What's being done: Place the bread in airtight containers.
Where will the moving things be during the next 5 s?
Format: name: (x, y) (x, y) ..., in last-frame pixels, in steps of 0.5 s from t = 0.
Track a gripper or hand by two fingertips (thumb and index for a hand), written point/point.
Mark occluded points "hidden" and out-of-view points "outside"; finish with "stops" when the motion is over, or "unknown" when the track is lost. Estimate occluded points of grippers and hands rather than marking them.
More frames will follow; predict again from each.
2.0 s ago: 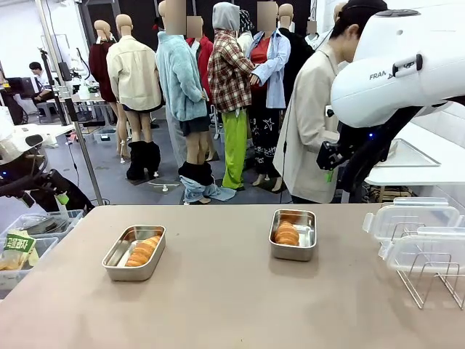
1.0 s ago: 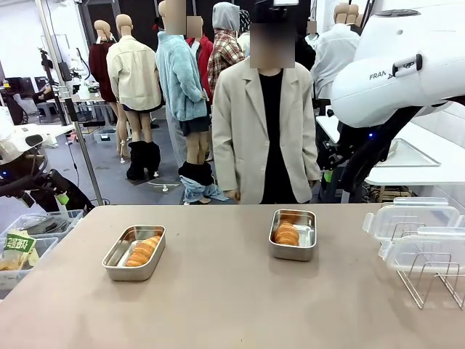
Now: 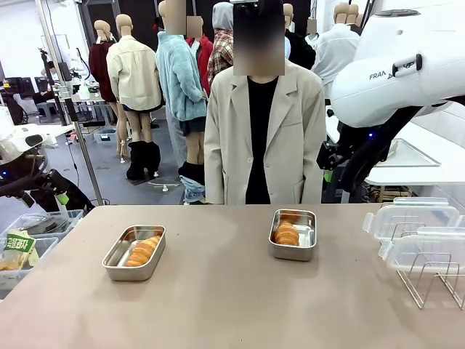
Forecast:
robot's right gripper: (364, 175)/(329, 179) (364, 175)/(328, 179) (364, 175)/(328, 179) (366, 174)/(331, 180) (387, 195)/(367, 212) (405, 206)/(397, 224) (411, 221)/(426, 240) (411, 226)/(425, 245) (407, 230)/(421, 250) (410, 238)/(419, 251) (413, 243)/(414, 245)

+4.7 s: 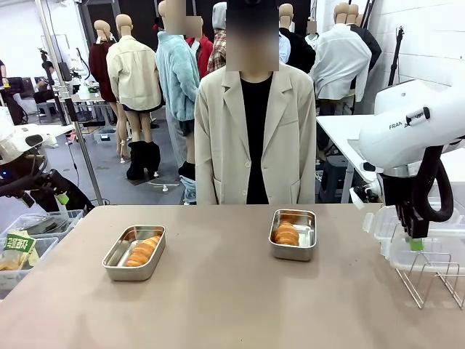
clear plastic lid: (433, 252) (433, 247) (432, 241) (427, 221) (382, 162) (340, 132) (330, 126) (330, 126) (329, 129) (314, 138) (299, 142)
hand on the right: outside outside outside outside outside outside (310, 153)/(304, 167) (326, 138)/(330, 144) (333, 133)/(342, 135) (316, 142)/(325, 147) (300, 145)/(308, 151)
robot's right gripper: (411, 241)/(417, 250) (412, 241)/(414, 243) (412, 235)/(413, 237) (411, 211)/(412, 213) (369, 149)/(371, 152) (312, 129)/(313, 132) (313, 117)/(313, 119) (309, 119)/(309, 121) (314, 119)/(314, 122) (324, 115)/(326, 126) (367, 115)/(381, 127)

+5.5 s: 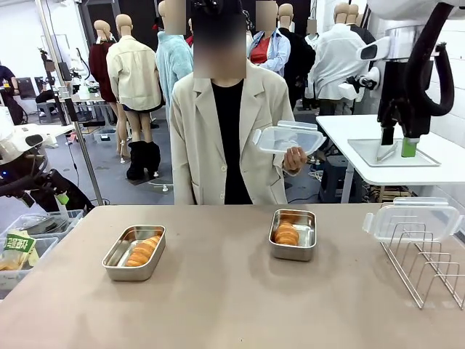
clear plastic lid: (289, 139) (285, 140) (263, 152) (234, 162) (184, 184) (139, 228) (134, 244) stops
hand on the left: outside outside outside (221, 163)/(217, 170) (169, 184)/(161, 191) (123, 224)/(105, 232) (119, 242)/(98, 253) (120, 244)/(100, 260) (120, 249)/(101, 266) (129, 257)/(123, 273) (138, 262)/(126, 276)
hand on the right: (291, 142)/(300, 148) (288, 143)/(297, 149) (274, 162)/(272, 173) (249, 174)/(241, 189) (202, 187)/(199, 200) (162, 221)/(171, 228) (156, 238)/(166, 248) (143, 244)/(152, 261) (135, 248)/(143, 266) (142, 222)/(134, 247) (133, 231)/(134, 240)

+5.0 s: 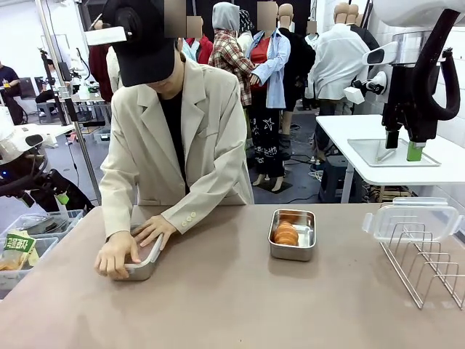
hand on the left: (138, 262)/(126, 276) (155, 210)/(143, 218) outside outside outside outside outside outside outside outside outside
hand on the right: (133, 231)/(134, 240) (180, 194)/(179, 203) outside outside outside outside outside outside outside outside outside
robot's right gripper: (393, 149)/(412, 160) (393, 149)/(412, 160) (393, 149)/(412, 160) (393, 149)/(412, 160) (393, 149)/(412, 160) (392, 149)/(412, 161) (396, 169)/(414, 186) (391, 190)/(406, 205) (388, 197)/(400, 213) (387, 196)/(397, 213) (385, 204)/(392, 219)

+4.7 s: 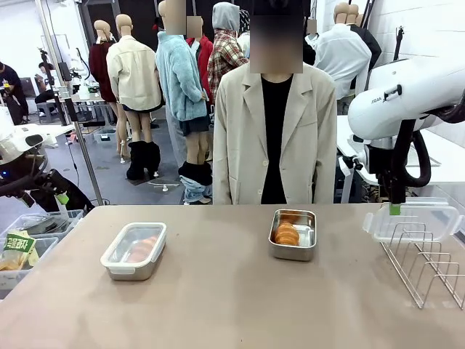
clear plastic lid: (415, 222) (415, 221) (414, 220) (413, 218) (413, 215) (388, 185) (357, 150) (340, 136) (333, 138) (328, 142) (319, 154)
hand on the right: outside outside outside outside outside outside (283, 182)/(280, 191) (293, 171)/(293, 179) (310, 154)/(315, 159) (320, 145)/(328, 150) (313, 156)/(320, 162)
robot's right gripper: (385, 198)/(394, 214) (388, 205)/(394, 220) (391, 210)/(394, 219) (391, 214)/(392, 216) (392, 209)/(392, 211) (392, 195)/(392, 197) (357, 135)/(357, 137) (310, 136)/(310, 138) (314, 135)/(314, 137) (316, 134)/(318, 140) (359, 126)/(370, 141)

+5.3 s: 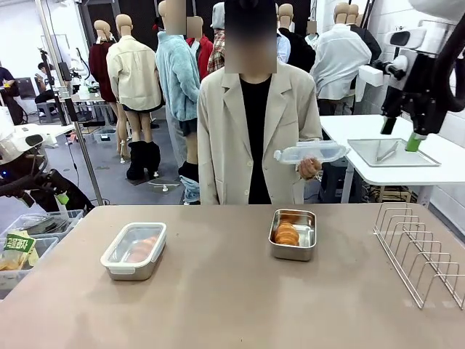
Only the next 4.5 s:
clear plastic lid: (312, 153) (294, 156) (280, 161) (276, 165) (282, 178) (291, 208) (293, 226) stops
hand on the left: outside outside outside outside (262, 179)/(256, 185) (272, 204)/(263, 211) (274, 222)/(262, 229) (274, 224)/(262, 233) (273, 225)/(264, 238) (273, 225)/(267, 242)
hand on the right: (308, 153)/(315, 159) (294, 156)/(295, 162) (284, 158)/(281, 167) (290, 161)/(288, 174) (302, 174)/(306, 187) (312, 201)/(320, 209) (314, 221)/(324, 228) (312, 225)/(323, 233) (310, 225)/(321, 232) (310, 227)/(320, 232)
robot's right gripper: (387, 137)/(410, 152) (396, 157)/(420, 169) (399, 156)/(421, 169) stops

